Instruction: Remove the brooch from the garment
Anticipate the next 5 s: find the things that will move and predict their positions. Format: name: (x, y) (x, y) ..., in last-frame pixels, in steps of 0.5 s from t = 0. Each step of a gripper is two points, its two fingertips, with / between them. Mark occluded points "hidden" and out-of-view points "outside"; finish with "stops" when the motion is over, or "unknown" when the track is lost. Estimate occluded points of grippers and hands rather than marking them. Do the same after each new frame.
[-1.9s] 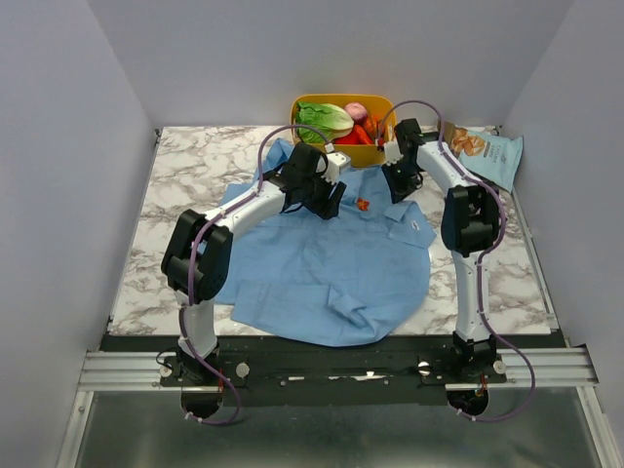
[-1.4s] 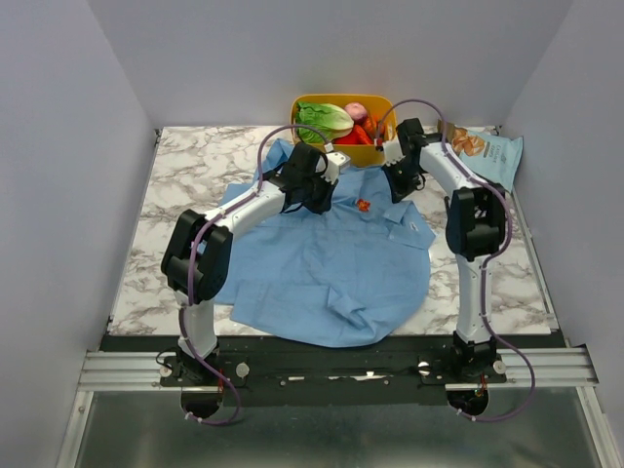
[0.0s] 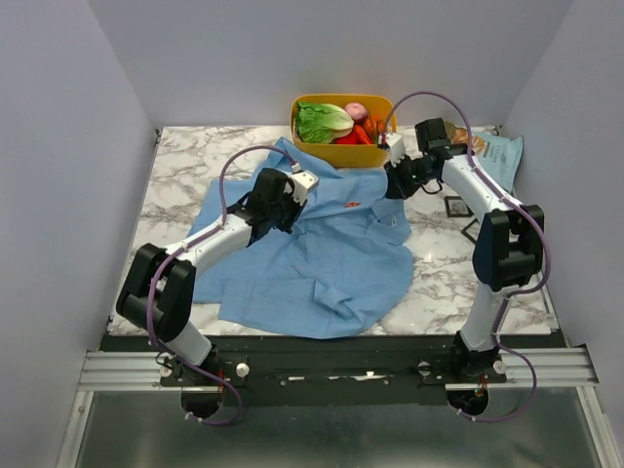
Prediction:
blue shirt: (307, 250) (308, 257) (308, 260) stops
red-orange leaf brooch: (352, 205) (356, 216) (358, 222) (359, 221) (359, 221) hidden (357, 225) hidden (358, 223) stops
robot's left gripper: (296, 217)/(296, 217) (306, 242)/(306, 242) (303, 213)/(316, 228) (326, 200)/(342, 219) (334, 218)/(349, 237) (329, 239)/(342, 258) (326, 231)/(341, 250) (312, 220)/(330, 237) (302, 216)/(320, 232) stops
robot's right gripper: (388, 197)/(389, 197) (392, 223)/(393, 223) (395, 218)/(399, 213) (392, 213)/(404, 199) (386, 203)/(400, 192) (370, 202)/(379, 197) (355, 218)/(364, 212) (352, 230)/(367, 221) (347, 230)/(364, 219) (351, 225)/(360, 219) (355, 219)/(358, 217)

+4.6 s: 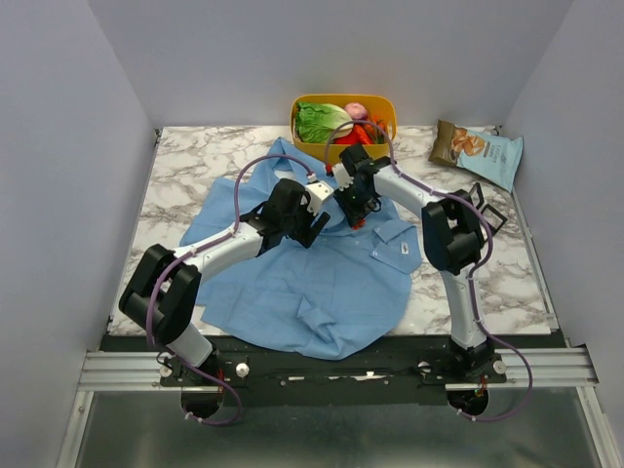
red-orange leaf brooch: (358, 224) (357, 219) (356, 210) (357, 208) (354, 208) (350, 211) (350, 212) (350, 216) stops
robot's left gripper: (298, 217)/(317, 233) (298, 216)/(317, 233) (299, 217)/(317, 233) (311, 201)/(329, 220) (325, 199)/(343, 220) (317, 209)/(331, 232) (320, 214)/(332, 237) (330, 220)/(336, 242) (345, 215)/(346, 234) (354, 221)/(353, 236) (359, 217)/(358, 231)
robot's right gripper: (352, 225)/(360, 219) (356, 214)/(357, 213) (355, 203)/(356, 203) (357, 198)/(357, 198) (350, 203)/(350, 203) (351, 205)/(351, 205) (350, 206)/(350, 206) (350, 209)/(350, 209) stops

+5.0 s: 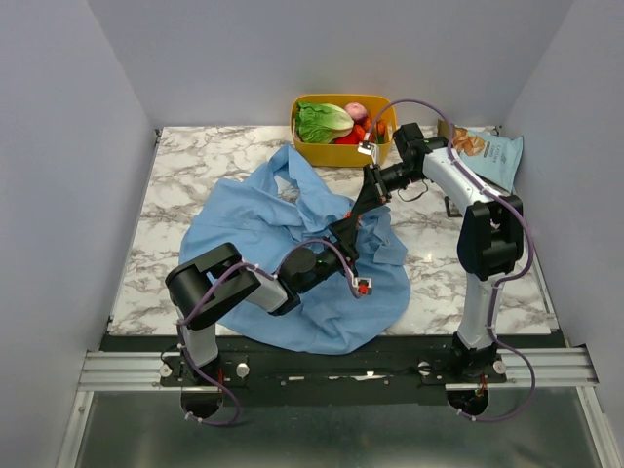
red-orange leaf brooch: (353, 217) (357, 220) (357, 220) (356, 218) (356, 217) (352, 216) (346, 213) (343, 209) (347, 216) hidden hidden
robot's left gripper: (359, 217)/(358, 231) (357, 215)/(356, 227) (354, 215)/(353, 226) (354, 217)/(353, 223) (354, 219)/(354, 222) (353, 219)/(353, 219) (342, 214)/(342, 214) (341, 212)/(341, 212) (344, 219)/(344, 219) (344, 222)/(344, 222) (342, 226)/(342, 226)
robot's right gripper: (351, 214)/(351, 214) (354, 212)/(354, 212) (354, 212)/(355, 212) (355, 212)/(355, 212) (355, 212)/(356, 212) (355, 212)/(356, 212) (358, 211)/(362, 210) (378, 196)/(384, 194) (382, 194)/(389, 192) (382, 195)/(389, 192) (380, 207)/(384, 202)

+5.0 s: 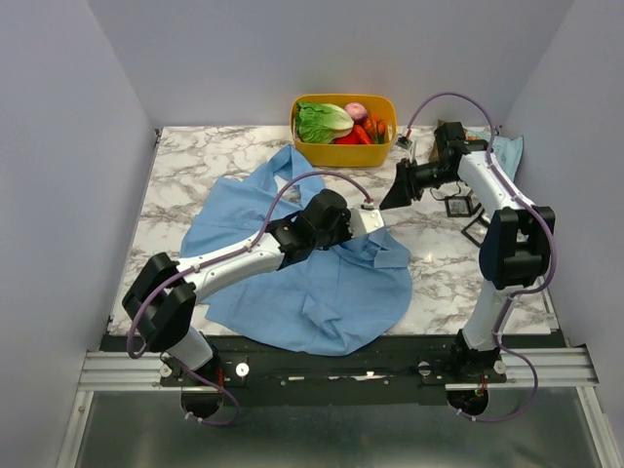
robot's left gripper: (342, 226)/(342, 226) (346, 229)/(346, 229) (345, 229)/(345, 229) (346, 234)/(346, 234) (347, 233)/(347, 233) (342, 231)/(342, 231) (347, 230)/(347, 230) (349, 226)/(349, 226) (349, 226)/(349, 226) (349, 224)/(351, 229) (332, 206)/(340, 220)
robot's right gripper: (380, 207)/(384, 202) (375, 218)/(376, 210) (363, 232)/(363, 223) (354, 232)/(354, 223) (353, 231)/(353, 222) (353, 232)/(354, 223) (354, 232)/(354, 223) (354, 231)/(354, 223) (354, 229)/(354, 226) stops

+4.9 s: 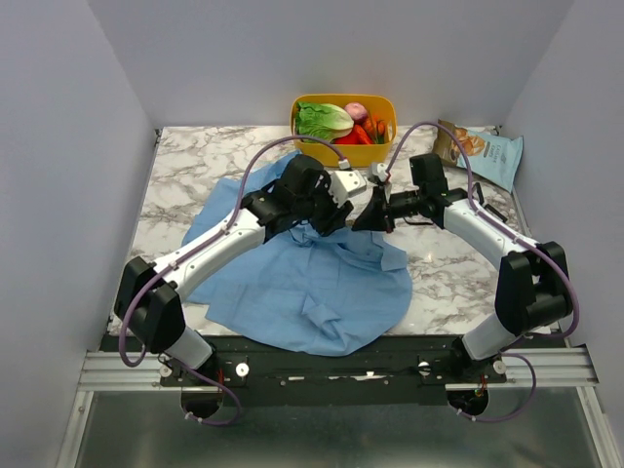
robot's left gripper: (337, 211)/(345, 225) (316, 213)/(325, 226) (314, 198)/(322, 209) (312, 189)/(319, 198) (324, 205)/(329, 211) (331, 220)/(335, 226) (334, 217)/(337, 223) (319, 194)/(322, 201) (321, 202)/(325, 206) (329, 207)/(330, 210) (333, 207)/(335, 210)
robot's right gripper: (352, 226)/(352, 226) (348, 221)/(348, 221) (347, 219)/(347, 219) (347, 219)/(347, 219) (347, 219)/(347, 219) (346, 214)/(346, 214) (345, 212)/(345, 212) (344, 213)/(344, 213) (343, 212)/(343, 212) (340, 208)/(340, 208) (339, 207)/(339, 207)

